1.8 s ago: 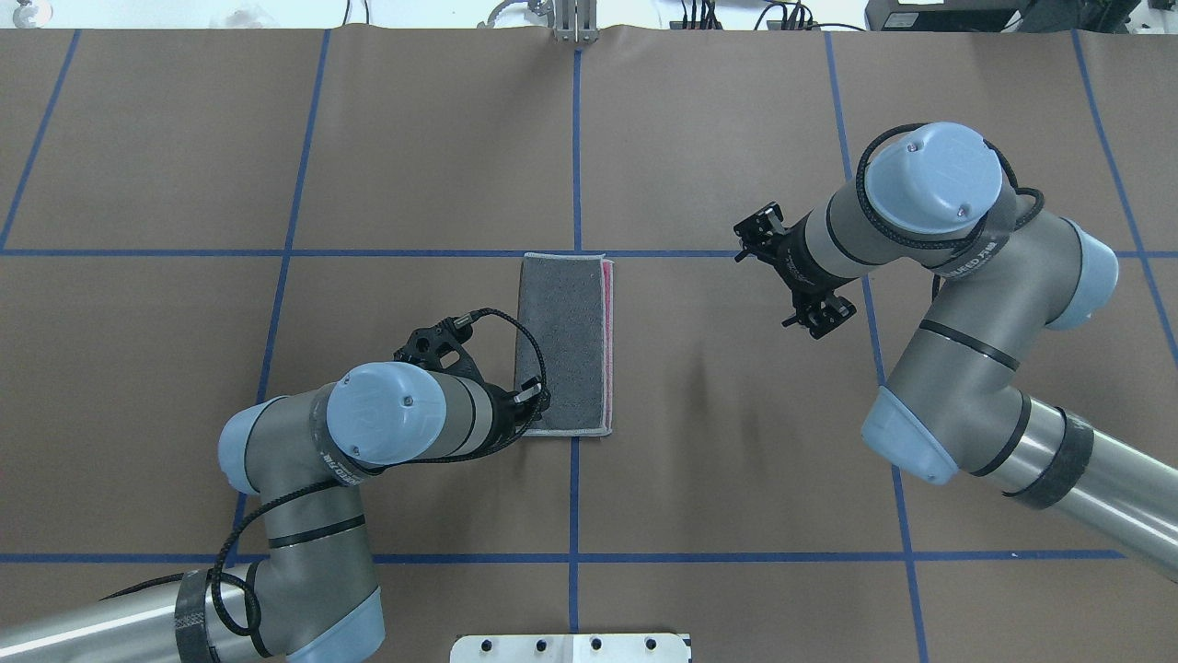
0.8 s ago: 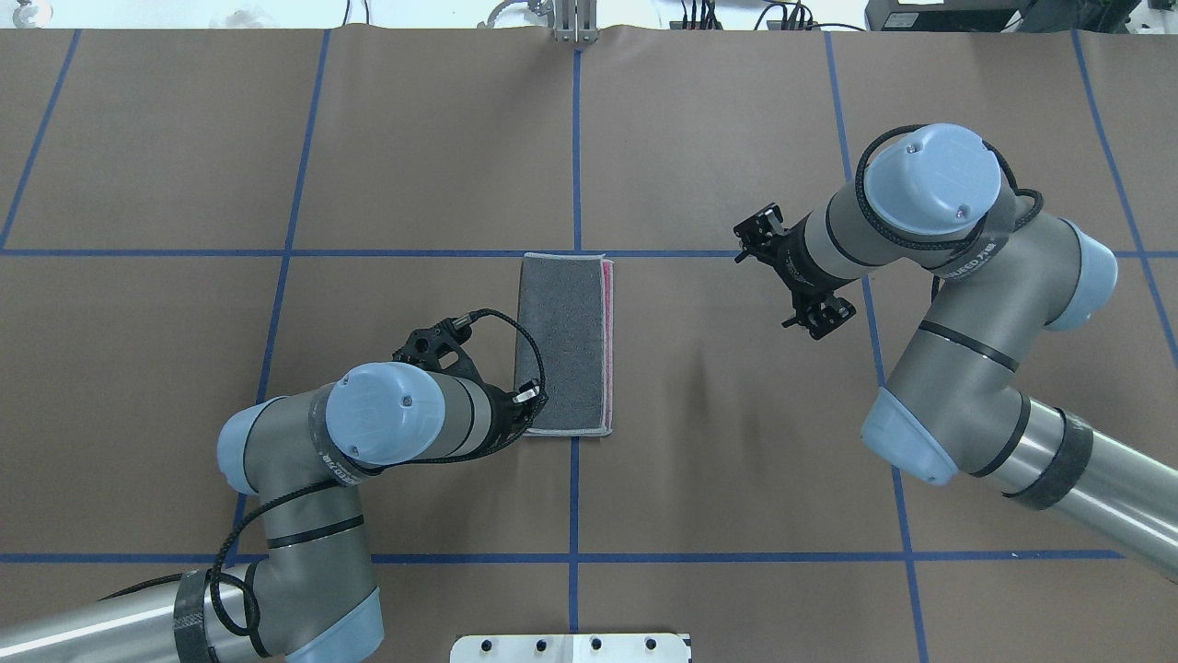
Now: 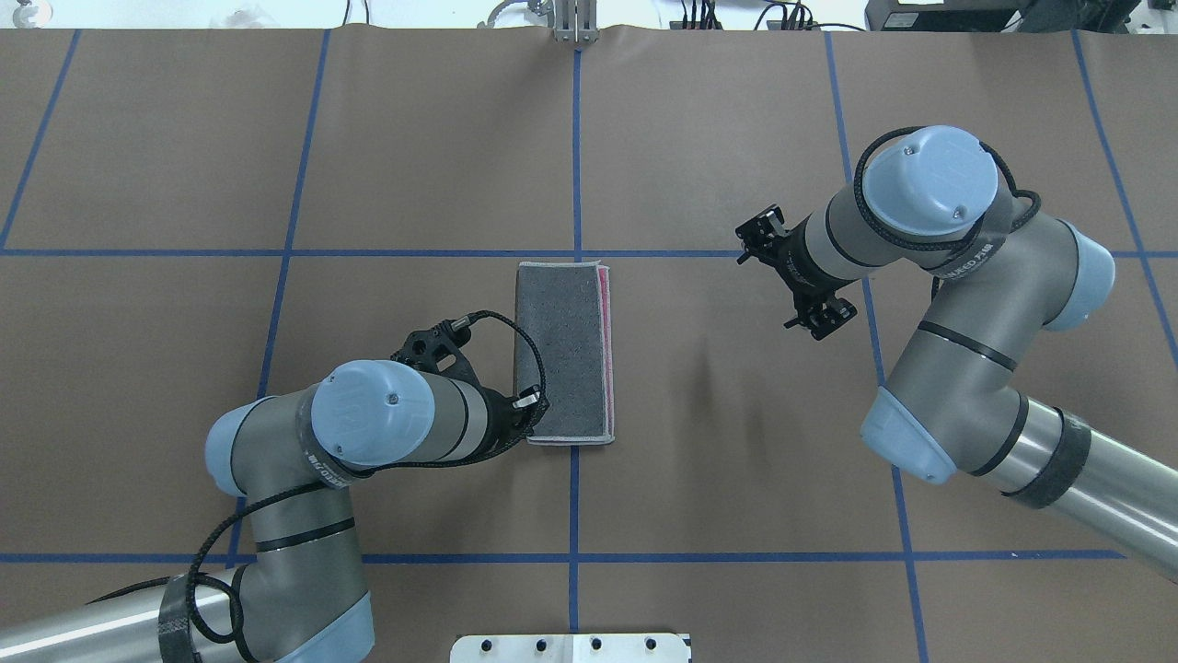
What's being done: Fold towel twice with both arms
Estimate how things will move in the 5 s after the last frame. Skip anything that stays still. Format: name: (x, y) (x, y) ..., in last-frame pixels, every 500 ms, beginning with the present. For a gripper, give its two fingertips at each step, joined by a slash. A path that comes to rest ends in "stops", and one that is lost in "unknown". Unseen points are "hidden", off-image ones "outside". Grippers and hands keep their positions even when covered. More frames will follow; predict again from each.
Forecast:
grey and pink towel: (563, 354) (548, 380) (548, 383) (549, 381) (552, 366) (554, 344) (552, 323) (549, 303) (557, 287) (564, 274) (573, 265)
robot's left gripper: (529, 430)/(529, 430) (499, 452)/(499, 452) (497, 453)/(497, 453) (530, 424)/(530, 424) (549, 369)/(550, 369) (551, 315)/(551, 314) (548, 283)/(548, 283) (551, 259)/(551, 258) (574, 244)/(574, 243) (581, 229)/(581, 228) (602, 220)/(603, 220)
robot's right gripper: (745, 263)/(789, 320) (745, 262)/(788, 320) (750, 253)/(793, 312) (767, 245)/(811, 303) (778, 243)/(823, 300) (784, 246)/(829, 302) (785, 248)/(830, 304) (784, 247)/(829, 303) (784, 247)/(829, 303) (786, 249)/(831, 305) (794, 252)/(841, 306)

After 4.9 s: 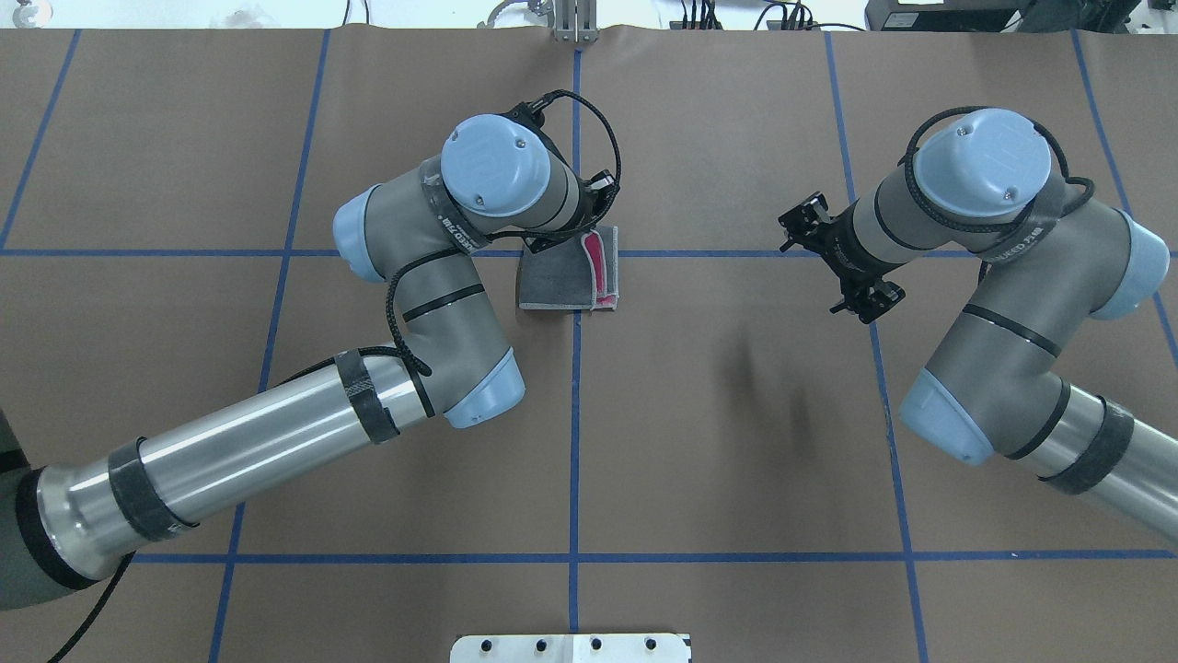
grey and pink towel: (567, 267) (586, 262) stops
robot's left gripper: (598, 222)/(598, 221) (616, 220)/(616, 220) (631, 216)/(646, 204) (615, 213)/(668, 171) (536, 240)/(589, 196) (458, 258)/(509, 213) (444, 259)/(495, 213) stops
robot's right gripper: (793, 252)/(840, 306) (799, 254)/(846, 308) (804, 257)/(851, 310) (795, 252)/(841, 307) (710, 244)/(748, 304) (623, 257)/(651, 320) (587, 270)/(614, 329) (571, 278)/(594, 320) (569, 281)/(588, 315) (578, 285)/(596, 315) (583, 285)/(599, 314)

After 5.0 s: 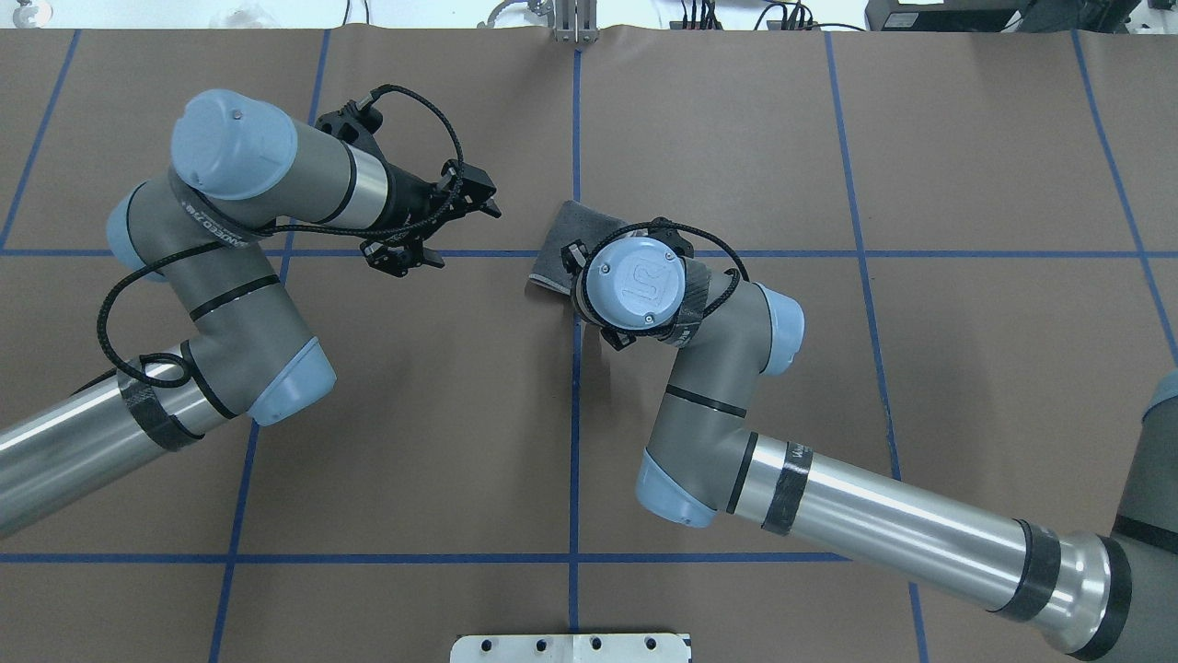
grey and pink towel: (585, 256) (585, 256) (585, 256) (585, 256) (585, 256) (587, 255) (592, 255) (605, 259) (624, 263) stops
robot's right gripper: (583, 285)/(599, 314) (586, 285)/(601, 311) (587, 286)/(601, 310) (590, 289)/(598, 303) (593, 294)/(593, 295) (602, 272)/(603, 272) (611, 259)/(611, 260) (629, 262)/(629, 262) (659, 273)/(660, 274) (668, 274)/(669, 276) (670, 244)/(700, 287)

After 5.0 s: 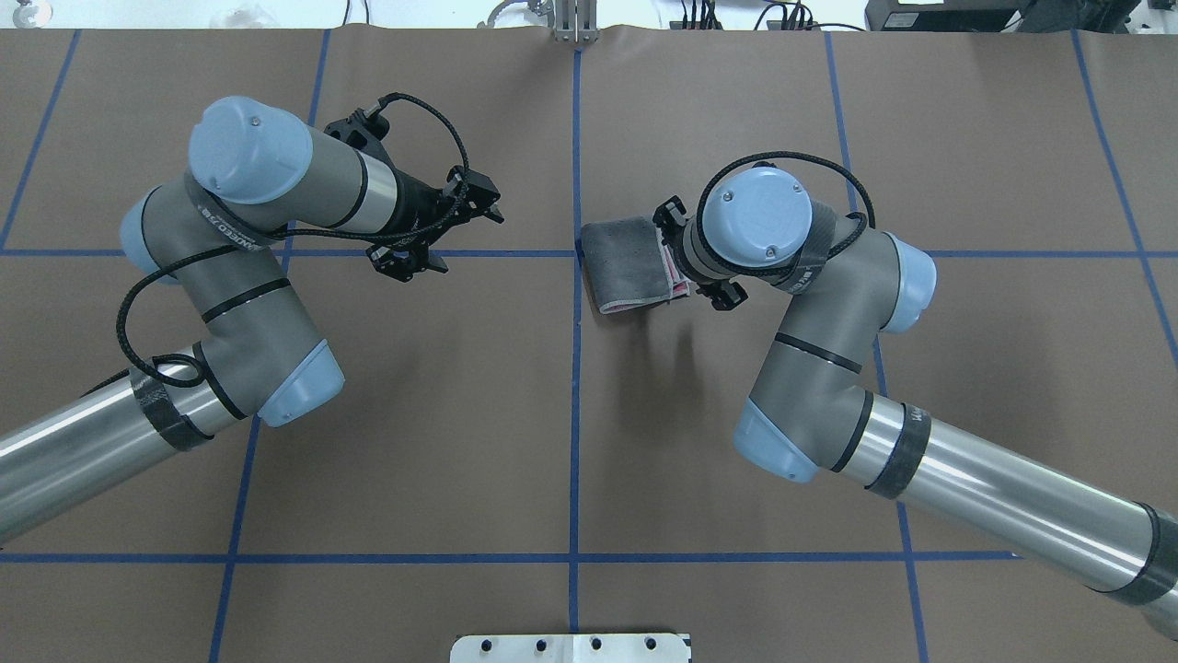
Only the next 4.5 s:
robot's left gripper: (448, 265)/(499, 219) (469, 256)/(522, 209) (485, 241)/(539, 194) (407, 229)/(472, 199) (203, 237)/(278, 243) outside/(58, 266) outside outside outside outside
robot's right gripper: (671, 243)/(702, 286) (703, 212)/(745, 266) (780, 181)/(828, 232) (887, 154)/(949, 190) (1010, 160)/(1078, 179) (1108, 194)/(1176, 200) (1170, 205)/outside outside outside outside

